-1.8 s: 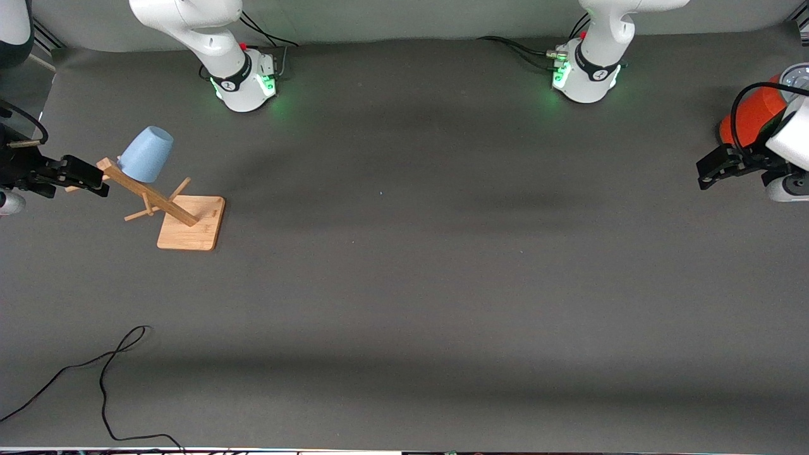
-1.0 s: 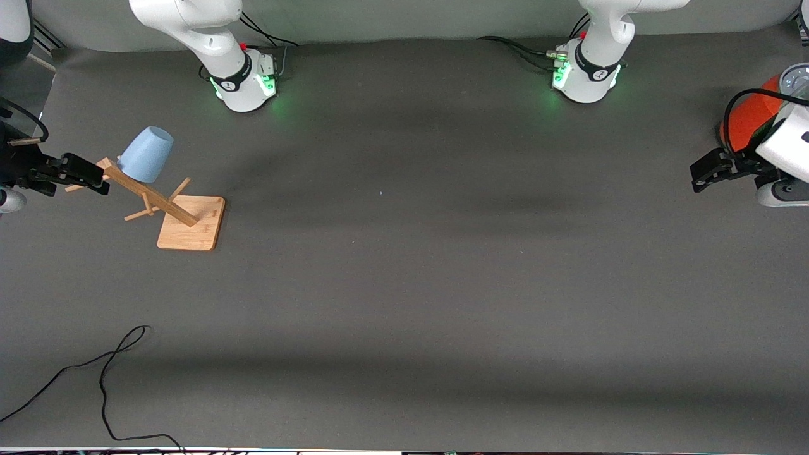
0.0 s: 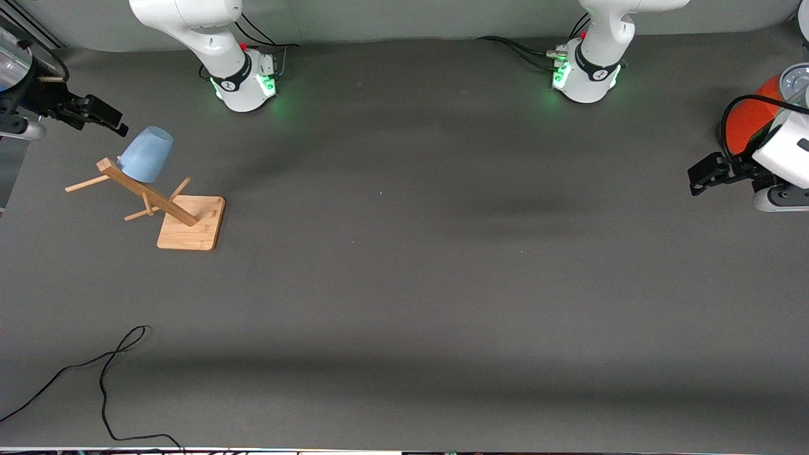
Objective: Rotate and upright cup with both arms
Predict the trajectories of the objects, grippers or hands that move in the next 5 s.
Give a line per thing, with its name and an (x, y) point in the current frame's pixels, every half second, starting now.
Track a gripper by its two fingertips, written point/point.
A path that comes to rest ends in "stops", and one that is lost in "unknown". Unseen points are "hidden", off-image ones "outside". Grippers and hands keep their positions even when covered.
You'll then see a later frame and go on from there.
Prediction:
light blue cup: (147, 154) (147, 154) (147, 154) (147, 154) (147, 154) (148, 153) (161, 138) (228, 112) (301, 106) (388, 154) (430, 191)
robot's right gripper: (84, 126)/(124, 133) (86, 121)/(113, 143) (102, 135)/(125, 159) (131, 144)/(152, 168) (136, 148)/(156, 170) (139, 150)/(157, 169) (142, 131)/(160, 151) (192, 100)/(208, 123) (298, 91)/(312, 117) (391, 141)/(400, 170) (428, 181)/(431, 208)

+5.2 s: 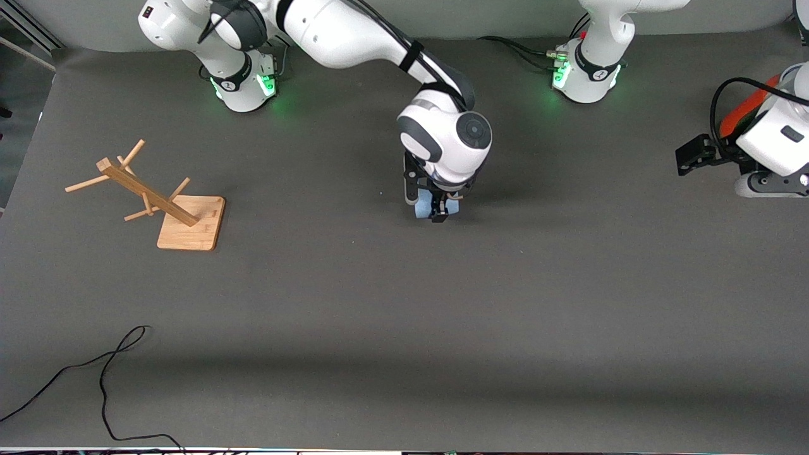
light blue cup: (436, 203) (436, 210) (437, 213) (437, 218) stops
robot's left gripper: (682, 171)/(739, 170) (684, 163)/(743, 162) (685, 162)/(744, 161) (682, 162)/(739, 162) (681, 161)/(739, 162) (668, 160)/(724, 160) (568, 169)/(621, 168) (444, 213)/(489, 207) (390, 222)/(427, 217) (404, 220)/(430, 224) (426, 224)/(444, 232)
robot's right gripper: (429, 191)/(431, 217) (430, 198)/(430, 223) (430, 199)/(430, 229) (433, 196)/(434, 227) (419, 160)/(423, 196) (303, 156)/(325, 196) (154, 169)/(190, 201) (76, 193)/(115, 212) (52, 209)/(97, 214) (54, 212)/(101, 214) (64, 213)/(111, 213)

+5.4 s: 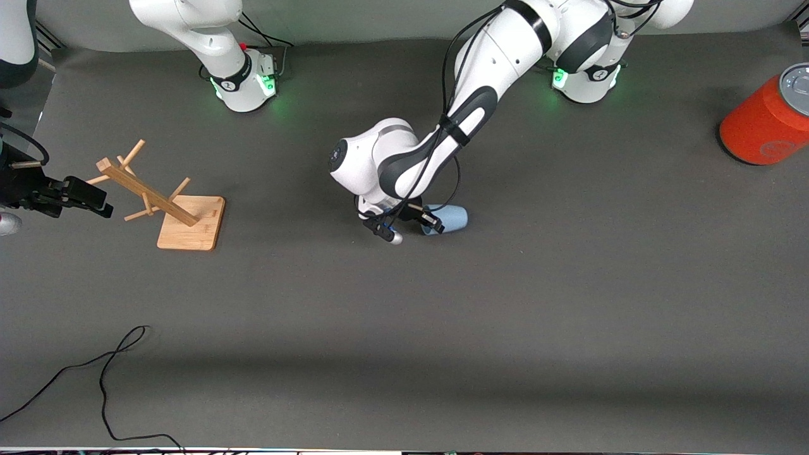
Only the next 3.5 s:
light blue cup: (445, 220) (433, 221) (440, 233) (441, 252) (434, 257) hidden hidden (429, 244)
robot's left gripper: (438, 227)/(442, 230) (439, 224)/(442, 224) (456, 231)/(460, 230) (457, 247)/(460, 246) (444, 255)/(446, 253) (430, 257)/(447, 246) (447, 249)/(482, 227) (583, 237)/(628, 219)

